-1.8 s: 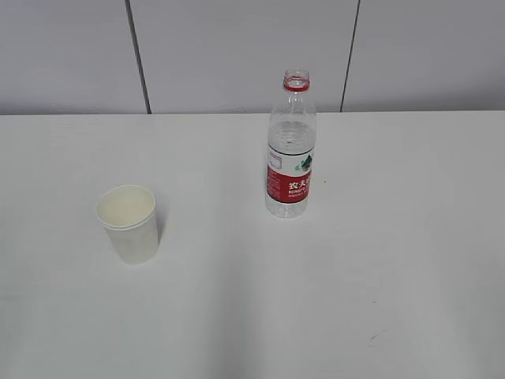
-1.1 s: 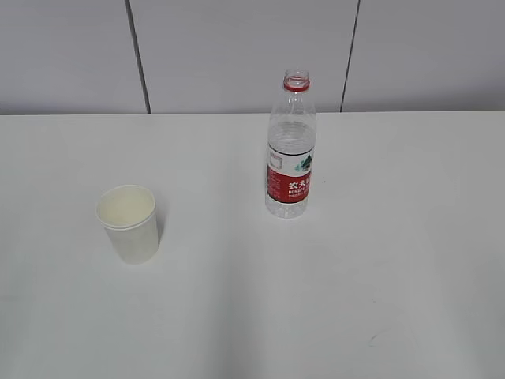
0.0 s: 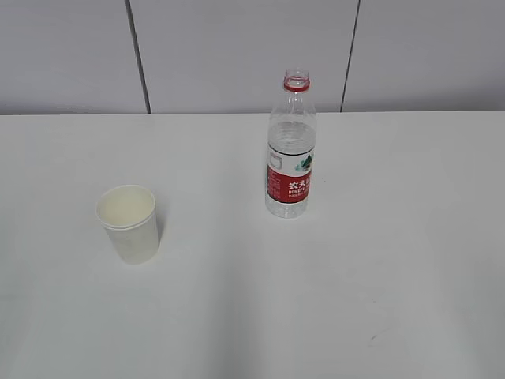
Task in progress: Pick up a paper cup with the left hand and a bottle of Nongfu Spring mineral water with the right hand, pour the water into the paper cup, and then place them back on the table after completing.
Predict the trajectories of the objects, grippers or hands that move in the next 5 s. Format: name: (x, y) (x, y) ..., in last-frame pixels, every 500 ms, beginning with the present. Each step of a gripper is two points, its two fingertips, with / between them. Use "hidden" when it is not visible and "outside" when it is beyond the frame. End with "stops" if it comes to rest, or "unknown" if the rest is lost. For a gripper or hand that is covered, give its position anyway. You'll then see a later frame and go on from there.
robot's left gripper: outside outside outside outside outside outside outside outside outside outside/(35, 193) (43, 222)/(84, 235)

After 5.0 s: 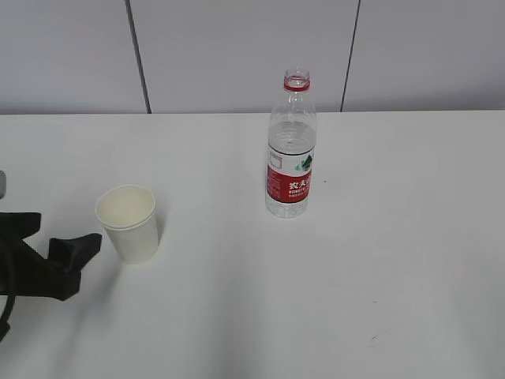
robot's left gripper: (49, 225)/(90, 239) (95, 225)/(130, 242) (107, 232)/(141, 248) (118, 223)/(153, 238) (120, 228)/(151, 241) (123, 229)/(148, 239) (125, 233)/(149, 243) stops
robot's right gripper: outside outside outside outside outside outside outside outside outside (461, 112)/outside (382, 152)/(418, 134)

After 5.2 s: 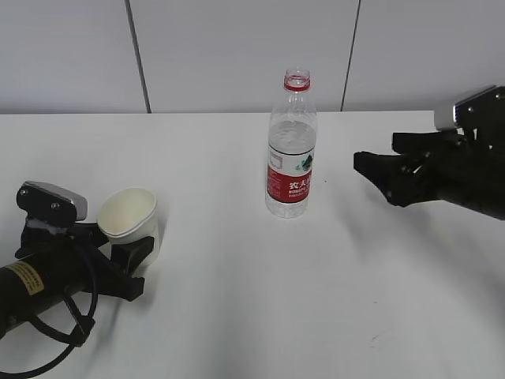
white paper cup: (131, 226) (131, 226) (131, 226) (132, 226) (132, 217) (134, 201) (160, 211) (202, 217) (210, 223) (215, 230) (222, 235)
clear water bottle with red label: (290, 148) (290, 148) (290, 148) (291, 148) (294, 139) (300, 117) (305, 100) (309, 100) (310, 108) (310, 115) (310, 122)
robot's left gripper: (125, 234)/(148, 244) (125, 233)/(148, 244) (125, 234)/(148, 244) (126, 234)/(149, 244) (131, 229)/(154, 240) (127, 203)/(151, 216) (146, 213)/(167, 229) (196, 223)/(214, 243) (205, 226)/(223, 245) (210, 236)/(227, 256) (218, 236)/(234, 257)
robot's right gripper: (358, 162)/(388, 145) (318, 171)/(343, 151) (284, 177)/(312, 156) (271, 172)/(296, 153) (275, 169)/(295, 153) (287, 139)/(308, 121) (293, 126)/(313, 103) (304, 128)/(321, 100) (304, 139)/(319, 109) (305, 144)/(318, 113) (306, 150)/(317, 118)

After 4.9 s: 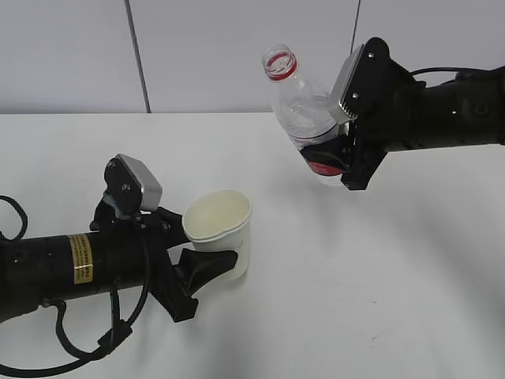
white paper cup: (219, 235) (240, 236) (241, 246) (246, 254) (251, 253) (252, 256) (253, 260) (254, 264) (257, 273) (258, 268) (259, 265)
clear water bottle with red label: (309, 120) (312, 132) (312, 140) (316, 143) (321, 146) (323, 147) (321, 141) (318, 134) (316, 136) (313, 138) (312, 139)
robot's left gripper: (215, 236)/(231, 257) (236, 238)/(253, 260) (235, 247)/(252, 268) (238, 251)/(255, 274) (246, 251)/(261, 276) (247, 256)/(262, 282) (247, 258)/(262, 284) (247, 258)/(262, 285) (252, 271)/(264, 301) (251, 267)/(264, 297) (253, 263)/(266, 292)
robot's right gripper: (306, 150)/(317, 118) (311, 160)/(319, 126) (316, 164)/(316, 126) (318, 164)/(314, 126) (327, 162)/(319, 125) (329, 161)/(319, 125) (328, 149)/(317, 113) (320, 144)/(307, 109) stops

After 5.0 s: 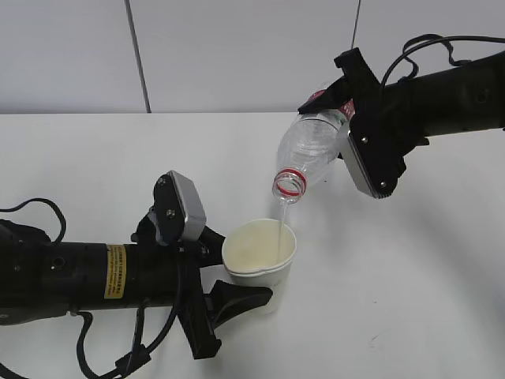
white paper cup: (259, 265) (259, 265) (259, 265) (269, 276) (273, 257) (275, 264) (275, 265) (275, 265) (276, 268) (277, 273) (278, 277)
robot's left gripper: (253, 263)/(266, 292) (253, 263)/(266, 292) (253, 263)/(266, 292) (262, 272)/(275, 303) (266, 256)/(281, 283) (268, 262)/(283, 291) (268, 262)/(282, 291) (268, 262)/(282, 292) (268, 262)/(282, 292) (269, 266)/(283, 296) (271, 271)/(283, 303)

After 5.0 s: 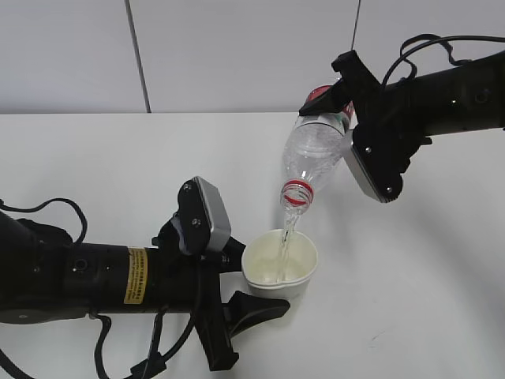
white paper cup: (279, 277) (269, 260) (259, 243) (218, 211) (197, 195) (190, 193) (186, 198) (185, 201) stops
clear water bottle with red label: (316, 143) (312, 135) (308, 127) (295, 126) (289, 118) (287, 114) (287, 125) (287, 132) (287, 136) (286, 138) (286, 141)
robot's left gripper: (271, 272)/(283, 303) (268, 264)/(282, 293) (255, 244)/(271, 268) (209, 213)/(227, 231) (187, 192)/(207, 204) (187, 200)/(207, 213) (184, 205)/(204, 217) (180, 201)/(204, 214) (170, 211)/(198, 224) (139, 244)/(169, 256) (131, 252)/(162, 264)
robot's right gripper: (322, 143)/(304, 113) (311, 147)/(296, 113) (305, 150)/(301, 111) (291, 160)/(302, 130) (274, 143)/(292, 123) (272, 139)/(293, 122) (271, 148)/(291, 131) (271, 155)/(291, 138) (268, 154)/(292, 133) (267, 157)/(290, 135) (273, 156)/(296, 133)

